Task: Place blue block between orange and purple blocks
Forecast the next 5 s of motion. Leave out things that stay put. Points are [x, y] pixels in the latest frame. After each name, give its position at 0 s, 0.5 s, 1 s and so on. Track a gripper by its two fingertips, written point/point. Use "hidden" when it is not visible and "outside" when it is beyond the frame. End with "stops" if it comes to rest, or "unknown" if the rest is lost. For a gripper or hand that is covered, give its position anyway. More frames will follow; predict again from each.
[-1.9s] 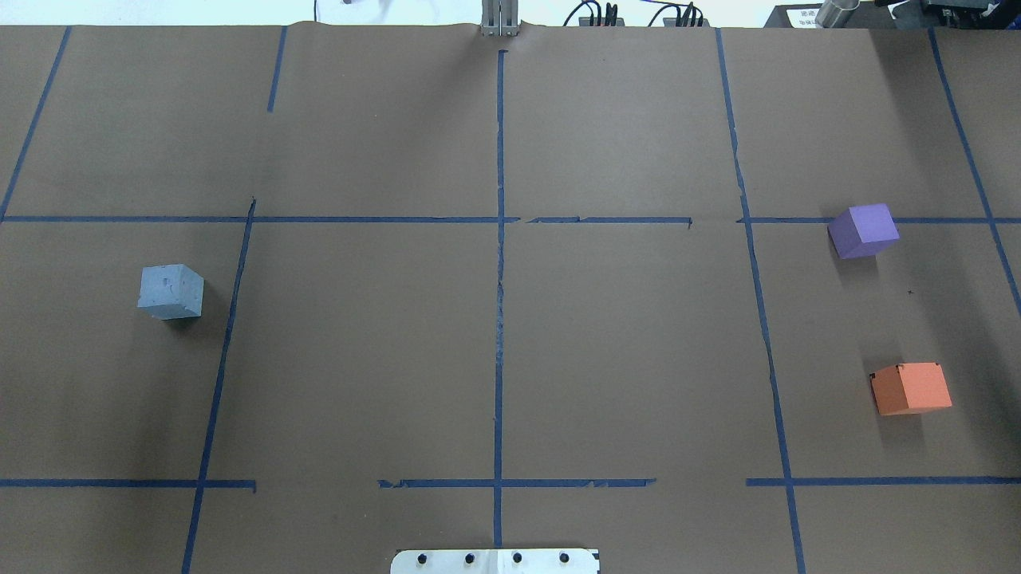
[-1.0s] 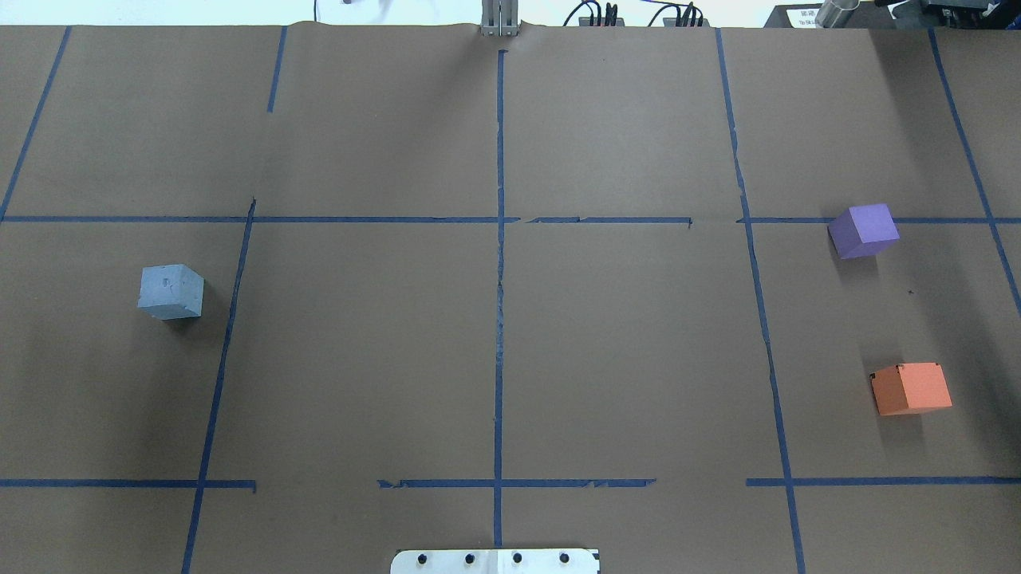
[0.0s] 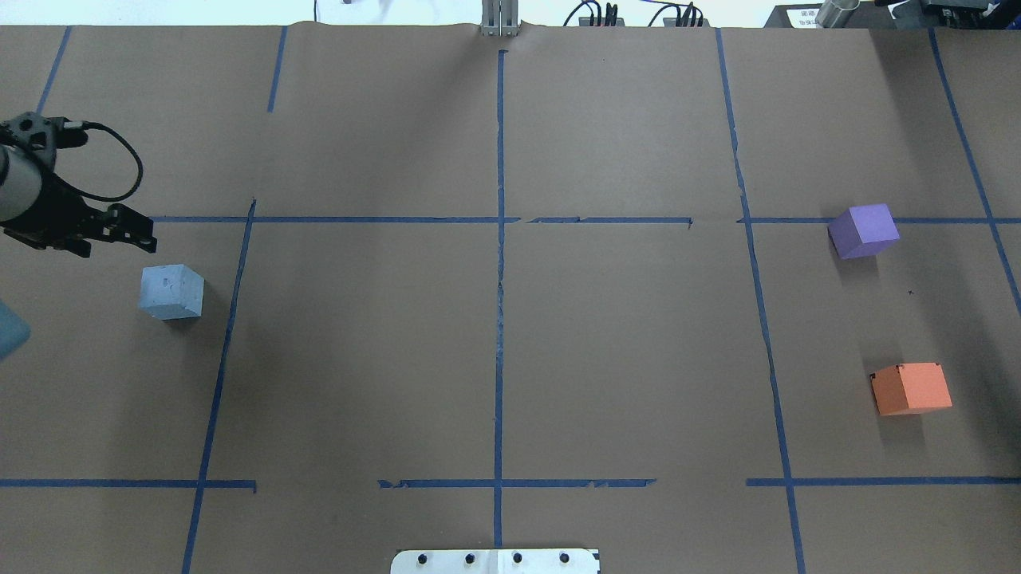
light blue block: [171, 292] [171, 292] [171, 292] [222, 287] [320, 278] [418, 271] [497, 286] stops
robot's left gripper: [89, 251]/[149, 247] [134, 279]/[193, 275] [146, 305]/[205, 304] [173, 302]/[210, 302] [266, 257]/[298, 258] [409, 279]/[442, 279] [485, 300]/[521, 298] [471, 283]/[530, 277] [342, 208]/[403, 204] [67, 143]/[128, 154] outside
robot's right gripper: outside outside outside outside outside outside outside outside outside [1002, 198]/outside [864, 184]/[922, 178]

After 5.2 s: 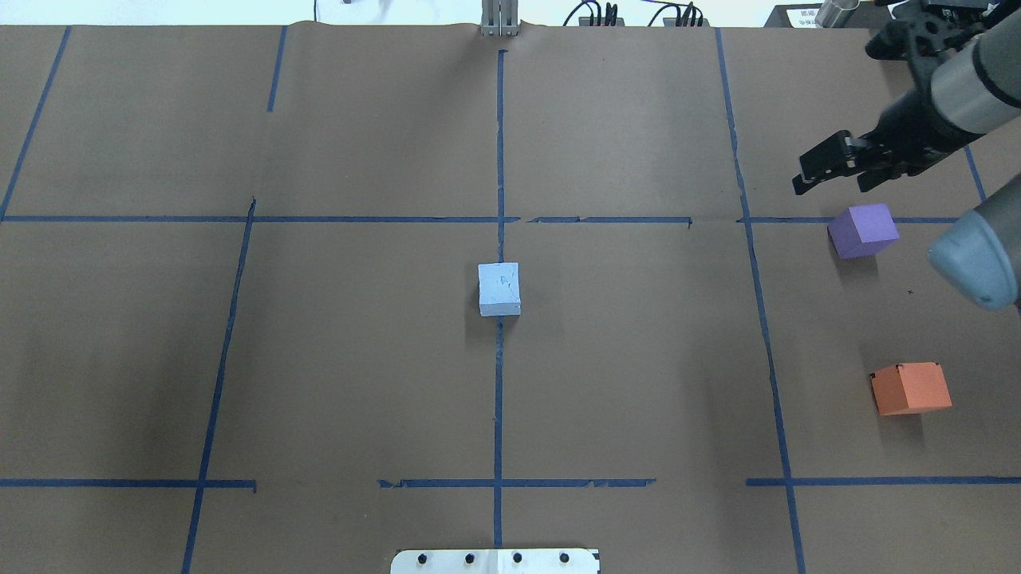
light blue block: [499, 289] [499, 289] [499, 289] [499, 289] [499, 289] [499, 288] [528, 270] [659, 224] [858, 234] [904, 269] [890, 286]
robot's right gripper: [791, 190]/[851, 187] [622, 237]/[688, 234] [494, 254]/[559, 255] [463, 269]/[524, 268] [472, 290]/[530, 286] [475, 292]/[525, 290] [494, 271]/[527, 271] [629, 223]/[664, 222] [826, 237]/[860, 232] [880, 269]/[914, 266] [861, 289]/[894, 288]

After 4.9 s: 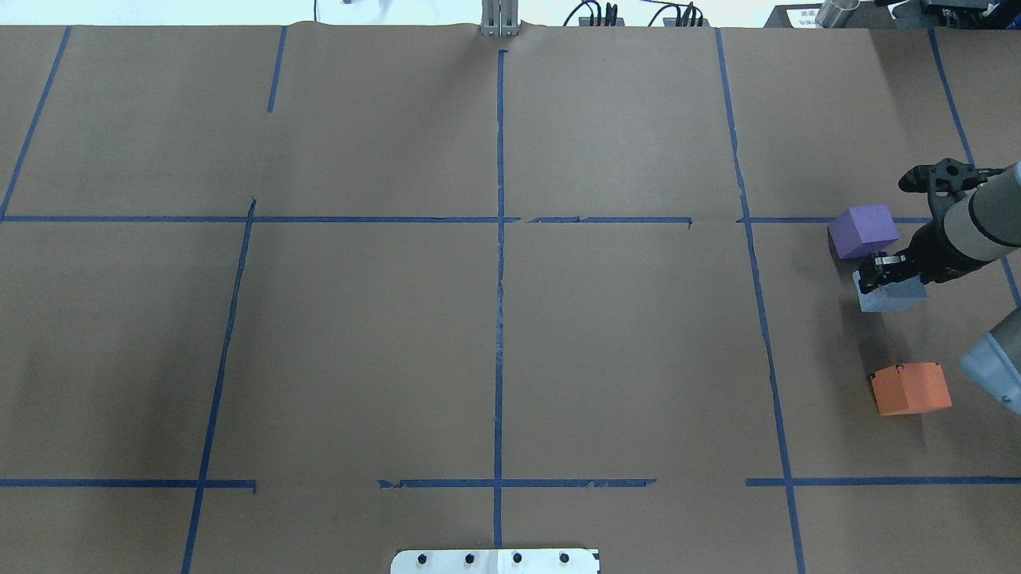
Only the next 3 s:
light blue block: [890, 285] [884, 290] [879, 295] stops
robot's right gripper: [863, 287]/[896, 285] [856, 298]/[890, 296] [851, 284]/[908, 282] [964, 236]/outside outside outside outside

